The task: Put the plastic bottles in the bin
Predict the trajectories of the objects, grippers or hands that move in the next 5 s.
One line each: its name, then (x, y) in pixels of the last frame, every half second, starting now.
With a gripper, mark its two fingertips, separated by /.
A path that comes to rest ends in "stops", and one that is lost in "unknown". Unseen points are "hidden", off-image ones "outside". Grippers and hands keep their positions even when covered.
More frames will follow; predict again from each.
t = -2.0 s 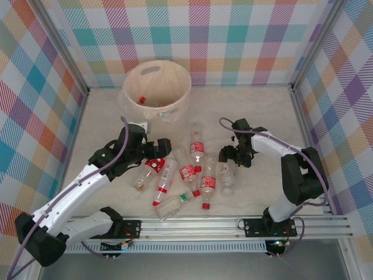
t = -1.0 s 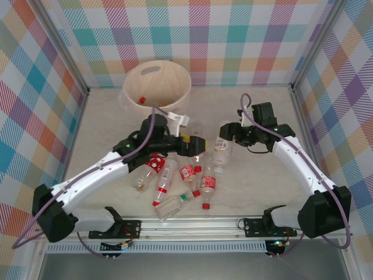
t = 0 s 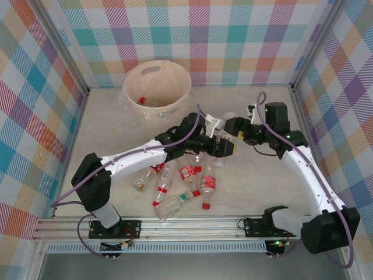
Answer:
clear bottle with white cap: (224, 139) (223, 131) (199, 91) (146, 66) (155, 86) (159, 89) (161, 92) (163, 100) (162, 103) stops
red-label bottle with red cap: (208, 180) (208, 180) (208, 180) (208, 180) (208, 180) (208, 180) (208, 180) (208, 180) (208, 180) (213, 177) (216, 164)
robot's left gripper: (226, 146)/(235, 149) (221, 139)/(231, 141) (198, 99)/(210, 101) (146, 75)/(160, 75) (152, 98)/(164, 100) (155, 100)/(167, 103) (155, 99)/(172, 104) (151, 95)/(170, 100) (139, 95)/(160, 100) (153, 140)/(171, 143) (189, 146)/(202, 151)
robot's right gripper: (223, 127)/(233, 133) (245, 132)/(259, 139) (240, 151)/(253, 158) (238, 154)/(251, 162) (237, 156)/(249, 165) (236, 151)/(247, 161) (224, 150)/(236, 160) (214, 163)/(228, 169) (204, 165)/(218, 169) (208, 164)/(218, 166) (223, 140)/(230, 143)

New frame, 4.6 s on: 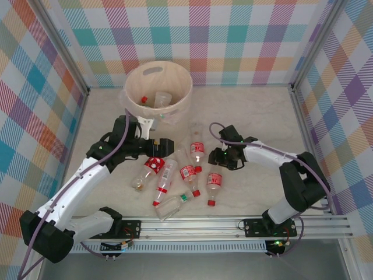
red-label bottle with red cap: (214, 177) (216, 161) (215, 152) (213, 151) (214, 151) (215, 146) (210, 118) (181, 75) (155, 71) (160, 88) (165, 94)
robot's left gripper: (158, 144)/(174, 146) (194, 147)/(207, 154) (205, 153)/(217, 158) (209, 155)/(219, 157) (213, 155)/(220, 157) (212, 153)/(219, 155) (215, 129)/(222, 134) (174, 71)/(183, 74) (153, 75)/(162, 75) (157, 95)/(166, 97) (155, 92)/(173, 97)
robot's right gripper: (211, 162)/(221, 164) (220, 138)/(227, 141) (214, 132)/(218, 135) (210, 135)/(215, 137) (213, 134)/(221, 138) (226, 134)/(239, 140) (236, 135)/(252, 142) (235, 140)/(250, 148) (235, 144)/(249, 152) (233, 145)/(247, 153) (232, 146)/(246, 154)

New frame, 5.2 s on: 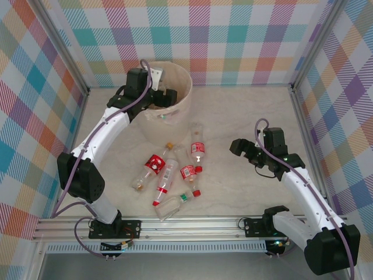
red-label bottle with red cap: (198, 146) (198, 146) (198, 146) (198, 146) (198, 146) (199, 147) (207, 148) (214, 143) (215, 141) (216, 139) (216, 138)
robot's left gripper: (156, 89)/(174, 94) (147, 75)/(167, 79) (153, 94)/(166, 96) (151, 90)/(167, 92) (123, 105)/(144, 106) (134, 140)/(150, 136) (140, 131)/(154, 126) (167, 107)/(180, 106) (202, 120)/(218, 121) (209, 117)/(220, 117) (211, 115)/(220, 115)
robot's right gripper: (232, 147)/(246, 155) (232, 148)/(246, 155) (231, 149)/(246, 157) (221, 152)/(236, 158) (200, 142)/(211, 145) (194, 145)/(206, 148) (206, 149)/(215, 150) (213, 147)/(220, 142) (214, 146)/(220, 140) (213, 146)/(219, 140) (211, 147)/(222, 137)

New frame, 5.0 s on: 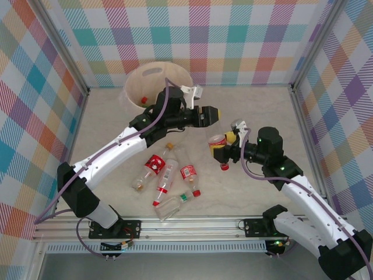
red-label bottle with red cap: (216, 138) (205, 108) (187, 95) (164, 92) (146, 91) (151, 98) (152, 101) (155, 103) (159, 107) (163, 107) (165, 107)
robot's left gripper: (211, 115)/(220, 115) (207, 92)/(217, 93) (148, 44)/(158, 40) (121, 39)/(134, 37) (142, 73)/(154, 76) (151, 85)/(167, 90) (153, 73)/(164, 73) (164, 84)/(168, 84) (172, 87)/(178, 87) (148, 87)/(168, 88) (136, 131)/(155, 128)
robot's right gripper: (211, 147)/(222, 137) (231, 135)/(250, 128) (240, 139)/(260, 139) (239, 140)/(258, 141) (237, 141)/(255, 141) (236, 142)/(254, 142) (235, 143)/(254, 143) (235, 144)/(254, 144) (230, 148)/(247, 149) (199, 173)/(214, 171) (184, 173)/(197, 171)

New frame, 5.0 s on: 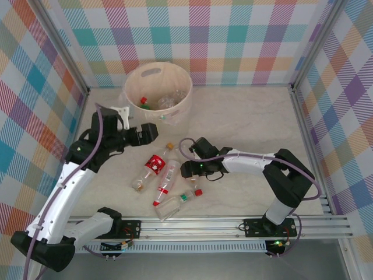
red-label bottle with red cap: (189, 170) (205, 161) (211, 153) (209, 150) (198, 130) (182, 99) (165, 68) (144, 59) (154, 83) (164, 87) (168, 91)
robot's left gripper: (136, 132)/(155, 129) (142, 139)/(159, 133) (177, 121)/(193, 118) (201, 121)/(216, 120) (205, 119)/(214, 118) (202, 93)/(212, 92) (145, 40)/(155, 35) (117, 38)/(126, 32) (139, 56)/(151, 54) (162, 57)/(175, 60) (162, 61)/(175, 64)
robot's right gripper: (184, 173)/(197, 171) (195, 167)/(204, 166) (208, 159)/(216, 154) (206, 156)/(213, 150) (205, 155)/(214, 148) (212, 152)/(228, 141) (217, 156)/(234, 147) stops

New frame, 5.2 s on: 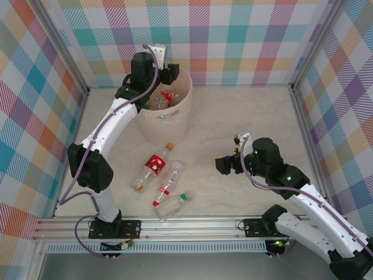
red-label bottle with red cap: (168, 92) (168, 97) (168, 96) (168, 94) (170, 94) (173, 94) (175, 94) stops
robot's left gripper: (162, 62)/(175, 65) (165, 68)/(177, 71) (165, 72)/(185, 77) (149, 54)/(165, 53) (157, 68)/(163, 67) (172, 85)/(177, 85) (172, 74)/(187, 74) (118, 72)/(144, 74) (112, 152)/(134, 146) (122, 170)/(139, 165) (139, 171)/(157, 168)
robot's right gripper: (216, 159)/(234, 150) (217, 159)/(235, 150) (215, 159)/(233, 151) (214, 159)/(231, 151) (214, 159)/(231, 151) (213, 159)/(230, 151) (212, 159)/(230, 152) (213, 152)/(231, 149) (230, 135)/(248, 137) (232, 138)/(249, 141) (232, 138)/(249, 142)

